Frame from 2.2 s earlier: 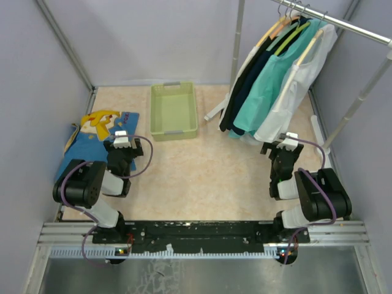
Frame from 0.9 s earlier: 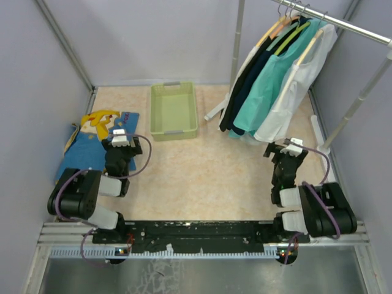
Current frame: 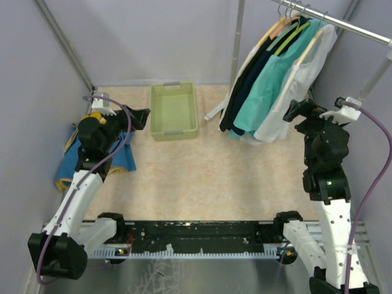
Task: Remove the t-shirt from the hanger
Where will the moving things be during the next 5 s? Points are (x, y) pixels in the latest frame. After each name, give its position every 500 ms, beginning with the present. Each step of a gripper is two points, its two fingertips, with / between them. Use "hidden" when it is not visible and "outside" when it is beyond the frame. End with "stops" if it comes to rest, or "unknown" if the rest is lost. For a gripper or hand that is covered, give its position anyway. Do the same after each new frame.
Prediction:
robot's left gripper: (132, 110)/(149, 110) (150, 108)/(165, 112) (180, 94)/(194, 101) (183, 99)/(197, 107) (195, 102)/(207, 114) (218, 103)/(229, 117) (250, 107)/(261, 125) (267, 108)/(278, 125) (272, 115)/(272, 115) (262, 125)/(262, 125) (263, 123)/(263, 123)
robot's right gripper: (294, 100)/(320, 111) (285, 86)/(309, 93) (289, 68)/(309, 75) (295, 67)/(306, 75) (301, 58)/(309, 66) (296, 76)/(307, 84) (299, 70)/(307, 77) (303, 67)/(310, 74) (303, 67)/(311, 74) (301, 64)/(305, 68) (292, 60)/(297, 65)

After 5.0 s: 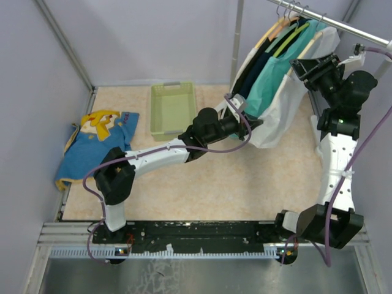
white t-shirt: (293, 93) (291, 93) (290, 92) (286, 95) (282, 97) (278, 99) (276, 101) (276, 103) (281, 102) (285, 99) (288, 98)
light wooden hanger: (303, 63) (304, 61) (306, 59) (305, 55) (305, 53) (304, 53) (304, 52) (304, 52) (303, 54) stops
robot's left gripper: (263, 122)/(263, 122) (264, 121)/(264, 121) (263, 121)/(263, 121) (255, 128)/(255, 128) (248, 133)/(248, 133) (244, 129)/(244, 129) (238, 123)/(238, 123) (240, 131)/(240, 131) (246, 143)/(246, 143) (257, 142)/(257, 142) (256, 146)/(256, 146)
robot's right gripper: (292, 60)/(296, 64) (289, 62)/(292, 64) (290, 65)/(290, 65) (291, 56)/(291, 56) (293, 51)/(293, 52) (293, 50)/(293, 51) (294, 50)/(294, 50) (293, 49)/(293, 50) (294, 49)/(294, 50) (296, 49)/(296, 50) (297, 49)/(297, 50)

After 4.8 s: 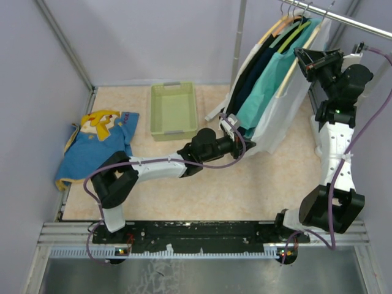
light wooden hanger: (304, 55) (306, 55) (305, 58) (304, 63) stops
robot's left gripper: (256, 145)/(256, 145) (255, 148)/(255, 148) (253, 135)/(263, 145) (255, 101)/(268, 115) (265, 89)/(279, 104) (259, 101)/(272, 116) (246, 106)/(259, 121) (238, 110)/(253, 124) (237, 111)/(251, 125) (237, 110)/(251, 125) (226, 111)/(241, 126)
robot's right gripper: (297, 49)/(297, 50) (298, 50)/(297, 50) (299, 49)/(299, 49) (303, 43)/(303, 49) (302, 49)/(303, 56) (299, 54)/(301, 60) (300, 56)/(301, 59) (299, 59)/(299, 60) (299, 54)/(302, 60) (306, 59)/(312, 65) (310, 68)/(319, 75)

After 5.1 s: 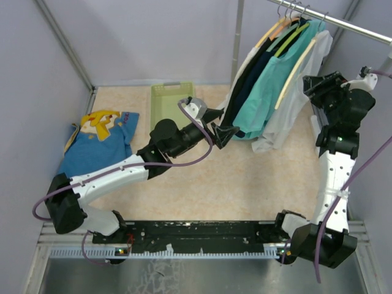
robot's left gripper: (224, 112)/(239, 127) (236, 103)/(250, 122) (246, 103)/(259, 122) (240, 112)/(252, 130) (236, 115)/(249, 132) (234, 117)/(247, 133) (234, 116)/(248, 133) (257, 83)/(270, 107) (268, 94)/(281, 114) (271, 89)/(284, 109) (268, 93)/(281, 112)
robot's right gripper: (307, 77)/(316, 84) (304, 83)/(313, 90) (298, 89)/(310, 98) (291, 94)/(304, 102) (291, 103)/(291, 103) (286, 115)/(286, 115) (281, 115)/(288, 119) (285, 110)/(299, 118) (292, 109)/(305, 116) (295, 106)/(308, 113) (301, 82)/(316, 88)

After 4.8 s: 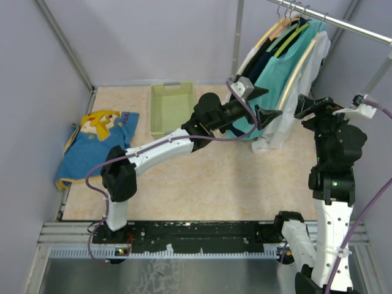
white t-shirt: (293, 94) (293, 94) (293, 94) (295, 94) (294, 93) (295, 89) (295, 89) (296, 89) (296, 91) (297, 104) (299, 106)
light wooden hanger: (304, 66) (303, 66) (303, 66) (302, 66) (302, 65) (303, 61) (303, 61) (305, 63) (305, 72) (303, 88) (302, 92)
robot's left gripper: (269, 92)/(282, 111) (267, 93)/(280, 113) (269, 92)/(281, 113) (272, 85)/(284, 108) (272, 92)/(283, 114) (243, 107)/(255, 127) (234, 109)/(246, 129) (231, 109)/(244, 129) (236, 116)/(249, 137) (247, 127)/(261, 151) (263, 126)/(279, 148)
robot's right gripper: (302, 95)/(316, 102) (290, 74)/(303, 80) (282, 73)/(291, 77) (280, 70)/(286, 74) (283, 68)/(285, 70) (284, 72)/(284, 73) (285, 69)/(286, 69) (288, 68)/(288, 68) (285, 85)/(285, 85) (282, 101)/(283, 102) (282, 105)/(282, 105)

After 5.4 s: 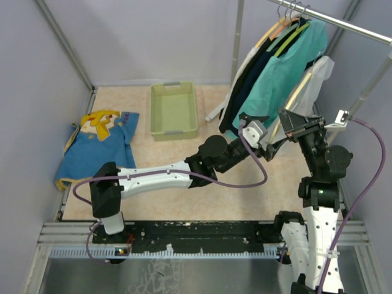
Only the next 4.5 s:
white t-shirt: (300, 107) (305, 107) (303, 108) (303, 108) (305, 108) (306, 108) (307, 111) (284, 116) (271, 121) (272, 124)
light wooden hanger: (301, 96) (304, 95) (304, 97) (304, 97) (304, 97) (305, 96) (309, 98) (275, 96) (260, 100) (265, 106)
robot's left gripper: (271, 119)/(288, 139) (277, 121)/(290, 135) (262, 128)/(279, 146) (267, 119)/(284, 138) (273, 121)/(288, 138) (280, 124)/(287, 132) (281, 125)/(283, 126) (252, 118)/(254, 119) (225, 115)/(227, 116) (224, 125)/(225, 127)
robot's right gripper: (280, 108)/(280, 108) (283, 107)/(284, 108) (282, 109)/(282, 110) (281, 110)/(281, 110) (282, 110)/(282, 110) (282, 110)/(282, 110) (283, 109)/(283, 109) (274, 112)/(280, 116) (278, 107)/(288, 110) (276, 107)/(288, 110)

